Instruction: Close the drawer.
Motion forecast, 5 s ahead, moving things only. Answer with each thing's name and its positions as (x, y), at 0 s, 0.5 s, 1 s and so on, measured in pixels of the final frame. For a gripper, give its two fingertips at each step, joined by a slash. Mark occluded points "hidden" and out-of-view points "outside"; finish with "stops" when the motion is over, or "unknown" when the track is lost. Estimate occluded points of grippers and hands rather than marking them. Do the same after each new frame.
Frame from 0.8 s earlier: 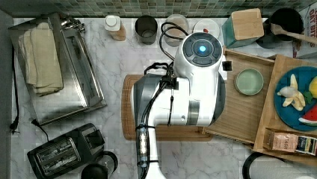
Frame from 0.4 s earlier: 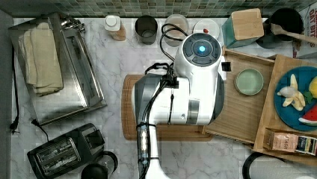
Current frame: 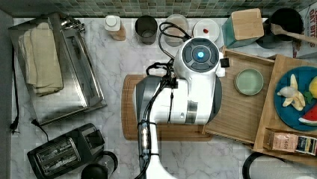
wooden drawer with black handle: (238, 96) (238, 96) (238, 96) (238, 96) (238, 96) (238, 96) (238, 96) (241, 97) (258, 101) (279, 106) (287, 108)
gripper: (186, 77)/(183, 74) (184, 82)/(180, 80) (185, 81)/(181, 79) (185, 74)/(182, 72) (187, 71)/(183, 70) (187, 75)/(184, 74) (189, 74)/(185, 73) (199, 77)/(195, 76) (215, 82)/(211, 81) (240, 88)/(236, 88) (251, 91)/(247, 90)

